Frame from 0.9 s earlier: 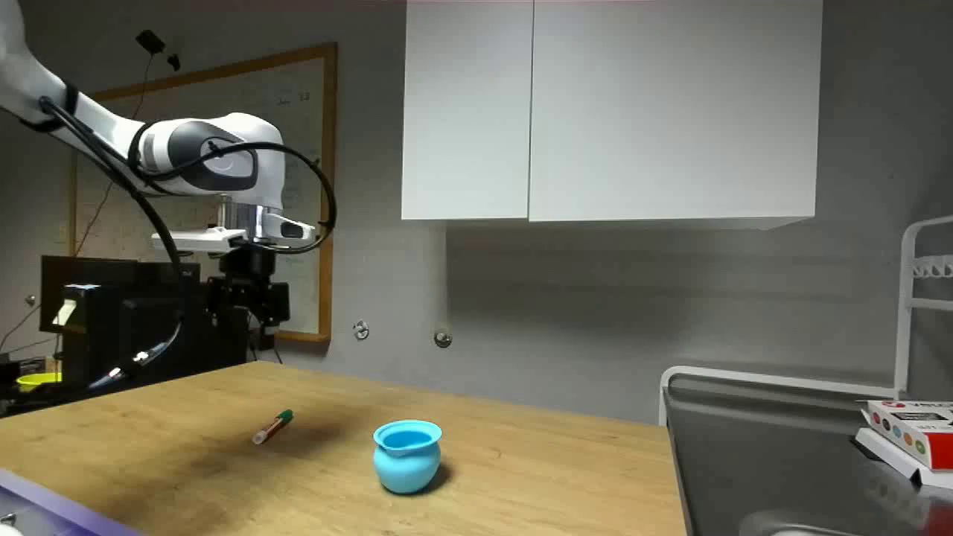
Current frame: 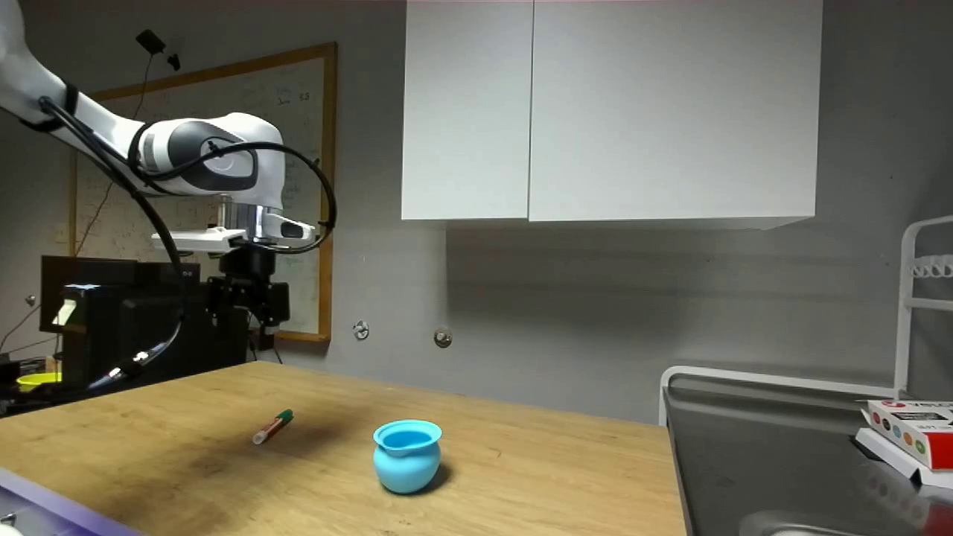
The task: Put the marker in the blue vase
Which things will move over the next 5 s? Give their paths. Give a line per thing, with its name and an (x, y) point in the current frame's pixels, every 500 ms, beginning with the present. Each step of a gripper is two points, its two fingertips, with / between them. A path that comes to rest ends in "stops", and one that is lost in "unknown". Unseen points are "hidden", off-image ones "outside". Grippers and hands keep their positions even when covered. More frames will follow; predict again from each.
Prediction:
green-capped marker: (272, 427) (272, 427) (272, 427) (272, 427) (272, 427) (272, 427) (272, 427) (278, 427) (286, 418) (290, 394) (317, 338)
gripper: (266, 350)/(225, 343) (266, 350)/(225, 343) (274, 354)/(233, 347) (279, 371)/(233, 371) (282, 398)/(233, 400) (295, 412)/(247, 414) (296, 434)/(254, 435) (292, 431)/(277, 432) (295, 430)/(285, 431) (299, 397)/(289, 398) (323, 339)/(313, 340)

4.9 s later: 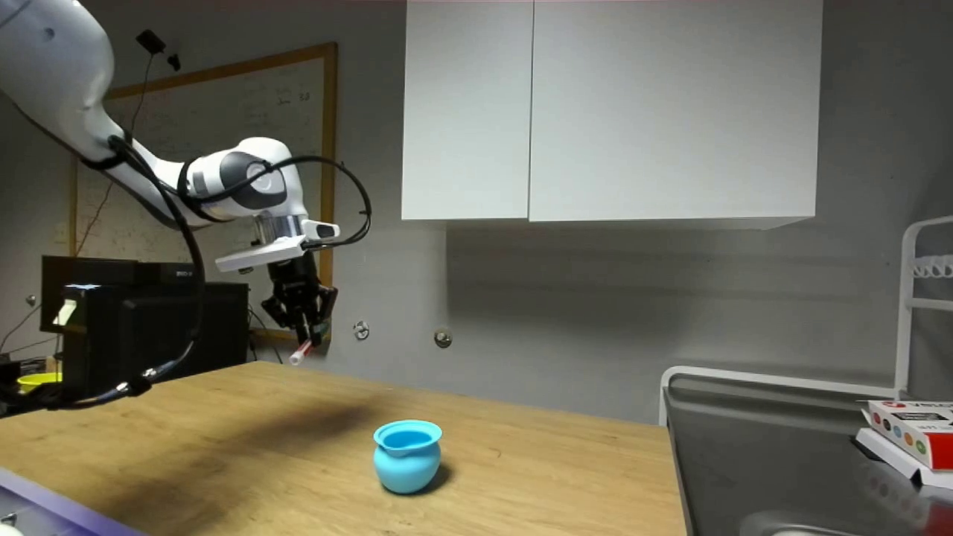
green-capped marker: (310, 342) (364, 308) (393, 330) (411, 355) (410, 380) (408, 404) (410, 412) (417, 414) (423, 420) (422, 424) (421, 427)
gripper: (318, 346)/(308, 348) (370, 310)/(361, 311) (411, 317)/(402, 319) (421, 371)/(411, 372) (421, 404)/(411, 404) (418, 416)/(409, 415) (421, 414)/(411, 414) (424, 417)/(415, 417) (437, 413)/(411, 413) (446, 404)/(402, 405) (441, 390)/(397, 393)

